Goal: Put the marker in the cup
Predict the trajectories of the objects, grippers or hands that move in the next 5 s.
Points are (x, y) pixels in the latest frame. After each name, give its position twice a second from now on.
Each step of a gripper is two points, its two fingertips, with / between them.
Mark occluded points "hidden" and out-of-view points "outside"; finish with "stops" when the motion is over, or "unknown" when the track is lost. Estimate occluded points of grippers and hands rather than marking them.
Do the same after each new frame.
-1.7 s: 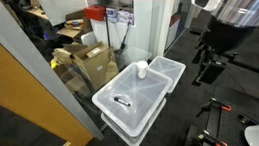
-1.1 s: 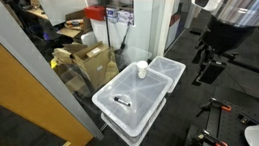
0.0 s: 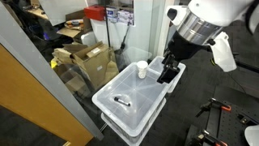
gripper: (163, 64)/(159, 81) (152, 70)/(147, 85) (143, 74)/(137, 88) (134, 77)/(128, 90) (128, 83)/(122, 95) (128, 87)/(122, 98) (128, 91)/(123, 101) (129, 92)/(124, 102) (129, 93)/(124, 103) (126, 93)/(122, 104) (124, 94)/(119, 104)

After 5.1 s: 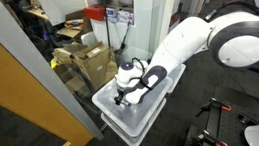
black and white marker: (122, 102) (122, 102) (122, 102) (122, 102) (122, 100) (120, 99) (120, 96) (121, 92) (122, 90) hidden hidden
gripper: (124, 94)/(119, 104) (123, 95)/(118, 104) (122, 96)/(117, 104) (119, 99)/(117, 102) (118, 99)/(117, 101) (119, 96)/(118, 98) (120, 93)/(118, 95) (122, 89)/(121, 91) (125, 84)/(124, 86) (127, 78)/(125, 80) (130, 73)/(128, 75)

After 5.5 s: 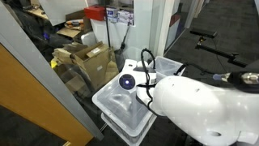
gripper: (130, 69)/(128, 71) (131, 65)/(129, 67) (135, 60)/(133, 61) (142, 53)/(139, 55) (144, 50)/(142, 51) (144, 49)/(142, 50) (142, 49)/(140, 50) (143, 50)/(140, 51) (142, 52)/(140, 52) (138, 53)/(136, 54) (139, 54)/(136, 54)

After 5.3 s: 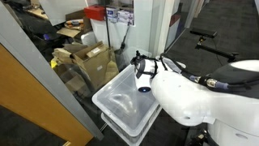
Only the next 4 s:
gripper: (139, 54)/(137, 55) (143, 54)/(135, 56) (147, 52)/(137, 55) (148, 52)/(138, 55) (147, 52)/(137, 56) (142, 55)/(132, 60) (130, 60)/(121, 66) (122, 63)/(114, 70) (127, 65)/(120, 72)

